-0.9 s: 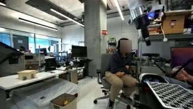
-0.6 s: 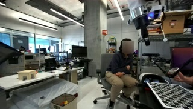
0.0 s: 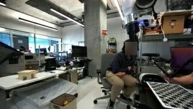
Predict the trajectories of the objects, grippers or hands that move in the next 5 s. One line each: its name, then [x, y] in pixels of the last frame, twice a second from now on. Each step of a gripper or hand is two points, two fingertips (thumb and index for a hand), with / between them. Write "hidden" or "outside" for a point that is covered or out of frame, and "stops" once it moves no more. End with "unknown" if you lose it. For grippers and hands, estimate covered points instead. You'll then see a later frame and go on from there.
white VR controller: [163, 74] [159, 73] [157, 75] hidden hidden hidden hidden hidden [167, 76] [172, 75] [169, 76]
operator's hand: [165, 75]/[161, 76] [161, 73]/[157, 75] [160, 76]/[156, 78] [162, 80]/[158, 82] [164, 83]/[160, 85] [167, 84]/[162, 86] [168, 84]/[164, 86] [166, 81]/[162, 83] [169, 76]/[165, 79] [175, 75]/[170, 79] [172, 77]/[167, 80]
gripper: [137, 51]/[135, 51] [126, 49]/[122, 50] [119, 50]/[115, 51] [117, 56]/[113, 58] [116, 59]/[111, 62] [117, 64]/[114, 68] [119, 68]/[117, 70] [117, 66]/[117, 66] [118, 57]/[116, 58] [126, 53]/[123, 54] [133, 56]/[131, 57]

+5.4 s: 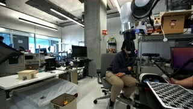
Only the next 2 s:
white VR controller: [166, 78] [170, 78] hidden hidden hidden

